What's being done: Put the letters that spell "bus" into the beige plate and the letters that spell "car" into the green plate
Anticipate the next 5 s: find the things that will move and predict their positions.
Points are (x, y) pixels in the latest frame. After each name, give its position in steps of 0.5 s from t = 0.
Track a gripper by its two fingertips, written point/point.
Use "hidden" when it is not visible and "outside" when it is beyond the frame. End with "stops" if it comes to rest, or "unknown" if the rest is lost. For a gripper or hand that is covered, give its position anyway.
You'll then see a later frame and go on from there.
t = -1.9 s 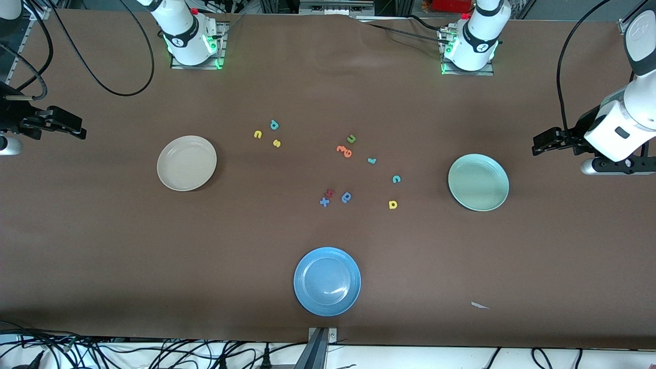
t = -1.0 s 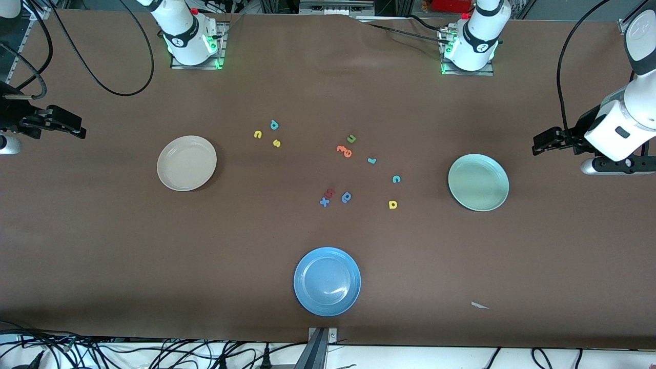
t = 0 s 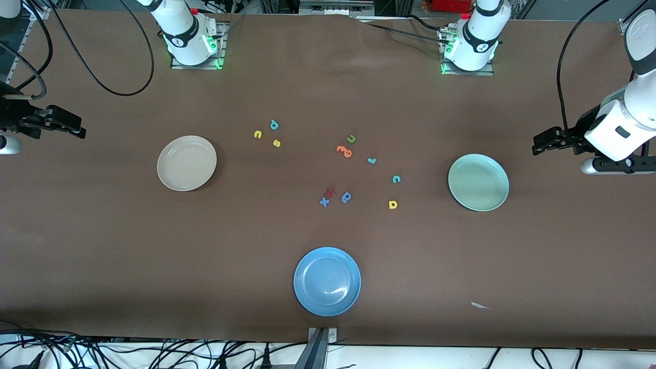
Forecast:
robot's left gripper: (534, 152)/(572, 151) (534, 152)/(572, 151) (534, 152)/(572, 151) (534, 152)/(572, 151) (534, 152)/(572, 151) (534, 152)/(572, 151) (534, 152)/(572, 151) (534, 152)/(572, 151) (508, 155)/(545, 156) (423, 186)/(454, 185) (395, 186)/(423, 183)
robot's right gripper: (42, 135)/(83, 135) (42, 135)/(83, 135) (42, 135)/(83, 135) (43, 137)/(84, 137) (39, 137)/(79, 138) (45, 137)/(86, 137) (47, 137)/(87, 137) (44, 137)/(84, 137) (46, 140)/(85, 140) (63, 142)/(101, 141) (107, 150)/(141, 146)

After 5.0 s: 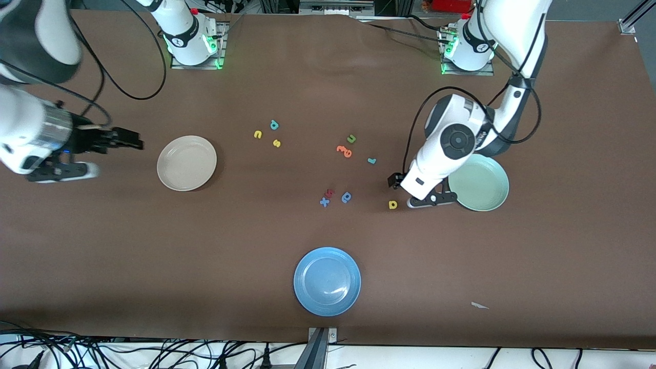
teal letter c: hidden (396, 179) hidden hidden hidden hidden hidden hidden hidden (477, 202) (477, 202)
robot's left gripper: (395, 186)/(422, 182) (388, 179)/(413, 175) (383, 177)/(406, 173) (383, 180)/(403, 177) (387, 179)/(400, 177) (390, 178)/(397, 177) (417, 177)/(425, 177) (473, 182)/(481, 184) (451, 182)/(474, 188) (392, 176)/(417, 171) (368, 161)/(390, 151)
robot's right gripper: (109, 150)/(142, 146) (204, 152)/(234, 150) (233, 138)/(259, 137) (234, 137)/(259, 136) (251, 135)/(274, 133) (245, 139)/(269, 138) (247, 139)/(267, 137) (254, 137)/(264, 136) (255, 136)/(259, 135) (232, 136)/(237, 135) (189, 148)/(194, 147)

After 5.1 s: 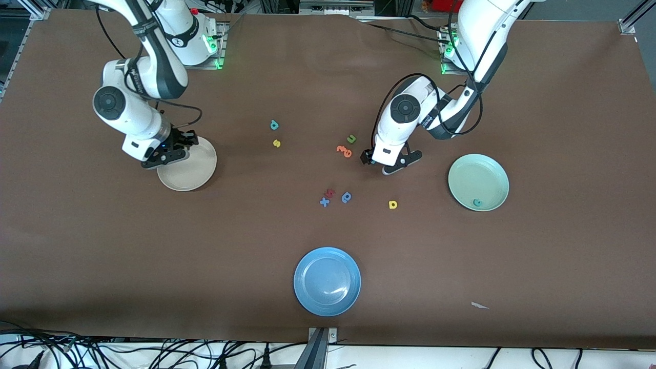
yellow letter u: (277, 144) (277, 144) (277, 144) (277, 144) (277, 144) hidden hidden hidden hidden (208, 161) (208, 161)
teal letter r: (372, 161) hidden hidden hidden hidden hidden hidden hidden hidden hidden (485, 198)
robot's left gripper: (368, 161)/(390, 150) (364, 162)/(383, 150) (366, 160)/(378, 153) (369, 159)/(374, 156) (371, 159)/(373, 158) (381, 162)/(383, 161) (421, 171)/(425, 171) (476, 182)/(479, 183) (458, 185)/(479, 189) (410, 205)/(437, 202) (387, 204)/(412, 199)
robot's right gripper: (185, 150)/(189, 149) (180, 158)/(193, 154) (184, 155)/(210, 150) (243, 138)/(268, 138) (264, 137)/(288, 137) (266, 143)/(285, 142) (275, 144)/(283, 144) (252, 150)/(260, 150) (191, 157)/(199, 154) (187, 156)/(205, 151) (224, 143)/(251, 142)

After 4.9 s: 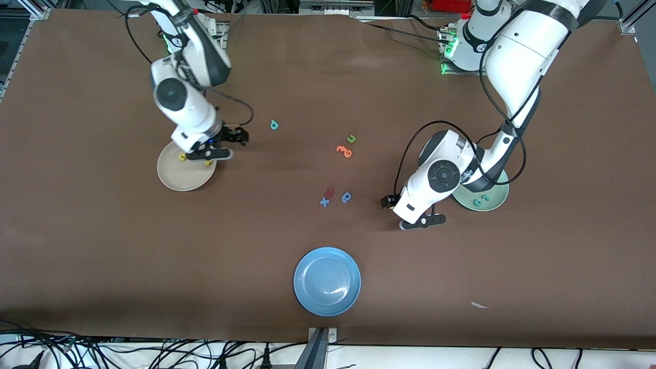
teal letter b: (274, 125) hidden hidden (274, 125) hidden hidden hidden (204, 153) stops
robot's left gripper: (388, 204)/(414, 200) (380, 202)/(403, 197) (384, 203)/(401, 200) (389, 204)/(397, 202) (394, 205)/(402, 204) (438, 199)/(447, 199) (462, 187)/(471, 189) (473, 187)/(499, 192) (487, 192)/(518, 196) (513, 181)/(546, 180) (538, 149)/(577, 149)
robot's right gripper: (218, 145)/(244, 143) (258, 135)/(282, 135) (264, 129)/(287, 128) (269, 127)/(285, 126) (271, 129)/(279, 129) (213, 142)/(222, 139) (195, 147)/(204, 144) (177, 155)/(201, 148) (134, 155)/(166, 147) (94, 139)/(131, 132) (65, 126)/(106, 122)

